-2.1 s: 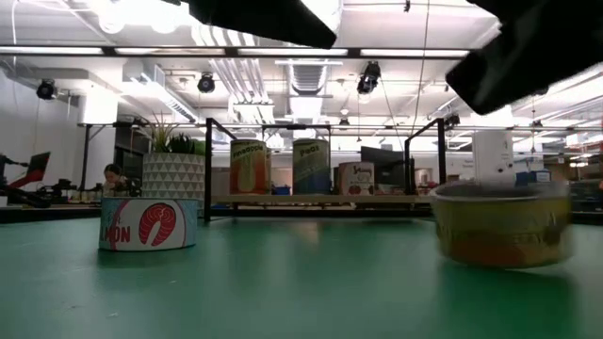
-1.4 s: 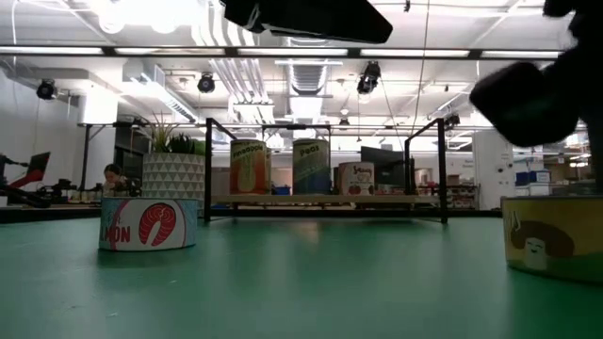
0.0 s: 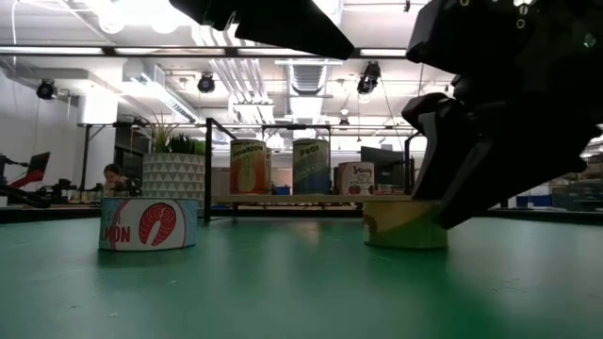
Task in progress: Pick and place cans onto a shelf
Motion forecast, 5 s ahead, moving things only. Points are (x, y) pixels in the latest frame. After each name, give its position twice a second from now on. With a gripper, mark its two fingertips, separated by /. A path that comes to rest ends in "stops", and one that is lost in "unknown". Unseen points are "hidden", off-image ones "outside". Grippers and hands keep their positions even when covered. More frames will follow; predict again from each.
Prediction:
yellow-green mushroom can: (405, 223) (417, 180) (413, 132) (393, 109) (392, 127) (398, 137) (402, 166) (394, 213) stops
robot's left gripper: (345, 48)/(347, 49) (339, 44)/(340, 46) outside outside outside outside outside outside outside (348, 63)/(349, 64) (395, 169)/(396, 171)
robot's right gripper: (448, 233)/(425, 222) (437, 211)/(436, 211) (421, 103)/(421, 103) (374, 95)/(374, 95) (386, 131)/(386, 131) (380, 116)/(380, 116) (386, 157)/(386, 157) (380, 199)/(382, 199) (402, 150)/(406, 148) (426, 167)/(426, 167) (409, 189)/(409, 189)

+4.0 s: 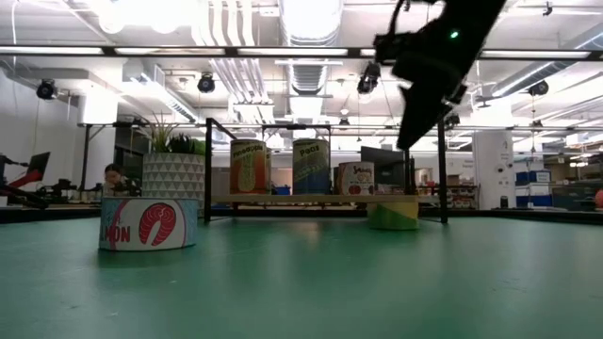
yellow-green mushroom can: (393, 213) (393, 213) (393, 213) (386, 213) (381, 214) (380, 214) (379, 214) (378, 214) (376, 214) (375, 214) (381, 206)
robot's left gripper: outside (348, 63)/(349, 64) (395, 169)/(396, 171) (375, 199)/(376, 202) (345, 206)/(345, 209) (356, 214)/(356, 217) (344, 214)/(345, 217) (327, 221)/(327, 223) (305, 142)/(305, 143) (275, 82)/(274, 82) (272, 82)/(272, 82)
robot's right gripper: (402, 150)/(406, 148) (426, 167)/(426, 167) (409, 189)/(409, 189) (404, 216)/(404, 215) (422, 218)/(422, 218) (407, 206)/(407, 206) (412, 211)/(412, 211) (415, 186)/(415, 186) (387, 168)/(387, 169) (390, 210)/(384, 203) (391, 231)/(391, 231)

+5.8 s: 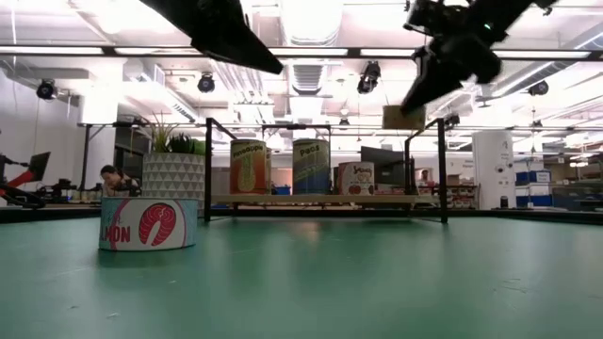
yellow-green mushroom can: (404, 117) (399, 143) (400, 172) (400, 182) (400, 186) stops
robot's left gripper: (281, 70)/(281, 69) (282, 69)/(281, 68) (281, 70)/(281, 69) (282, 69)/(281, 69) (282, 69)/(281, 69) (282, 69)/(281, 68) (284, 63)/(284, 62) (296, 29)/(296, 28) (275, 42)/(276, 43) (266, 56)/(267, 57) (259, 59)/(259, 60)
robot's right gripper: (403, 113)/(403, 113) (394, 135)/(394, 135) (398, 165)/(398, 165) (399, 179)/(399, 178) (402, 172)/(400, 171) (409, 168)/(409, 168) (401, 109)/(401, 109) (402, 74)/(402, 74) (390, 107)/(390, 107) (394, 156)/(394, 156) (402, 174)/(402, 174)

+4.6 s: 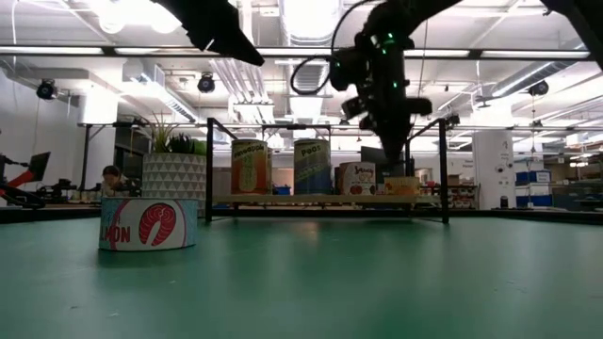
robot's left gripper: (262, 60)/(262, 61) (259, 59)/(259, 60) (248, 51)/(249, 52) (233, 61)/(233, 62) (223, 50)/(224, 50) (223, 49)/(224, 49) (224, 48)/(225, 48) stops
robot's right gripper: (395, 162)/(395, 162) (399, 175)/(399, 175) (396, 176)/(396, 175) (394, 182)/(394, 182) (386, 180)/(386, 180) (387, 176)/(387, 176) (395, 163)/(395, 163) (393, 177)/(393, 177) (400, 182)/(400, 182) (404, 170)/(404, 170) (364, 97)/(364, 97)

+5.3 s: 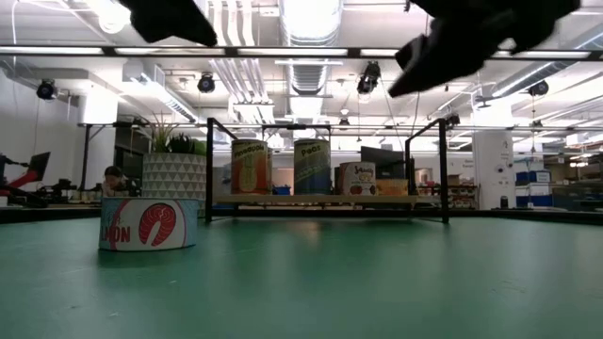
light blue salmon can: (148, 224) (148, 224) (377, 217) (390, 216) (389, 216) (390, 202) (398, 172) (403, 163) (402, 164) stops
robot's left gripper: (216, 43)/(216, 40) (27, 190)/(20, 188) (265, 131)/(264, 130) (290, 109)/(288, 109) (297, 9)/(295, 7) outside outside outside outside stops
robot's right gripper: (390, 93)/(390, 93) (398, 98)/(398, 98) (415, 106)/(415, 106) (423, 150)/(422, 150) (405, 197)/(393, 189) (394, 225)/(393, 223) (402, 156)/(402, 156) (398, 142)/(399, 142) (393, 164)/(393, 164) stops

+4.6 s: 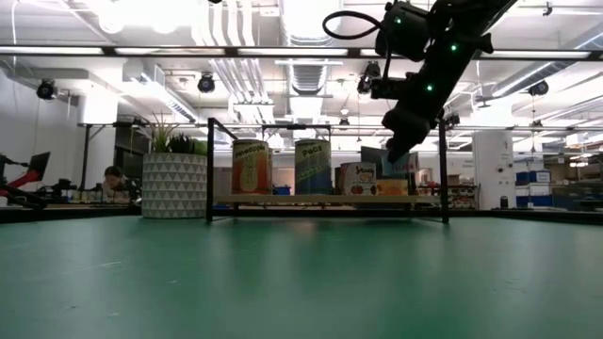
light blue salmon can: (399, 165) (399, 168) (417, 198) (466, 210) (489, 216) (487, 216) (486, 216) (447, 197) (377, 203) (331, 216) (317, 216)
robot's left gripper: outside outside outside outside outside outside outside outside outside (330, 61)/(331, 58) (302, 182)/(303, 183)
robot's right gripper: (392, 162)/(392, 162) (391, 167)/(391, 166) (392, 159)/(395, 156) (419, 150)/(419, 151) (481, 179)/(482, 179) (498, 202)/(504, 198) (478, 213)/(488, 208) (442, 147)/(452, 151) (415, 15)/(410, 33) (422, 54)/(414, 63) (420, 83)/(412, 87)

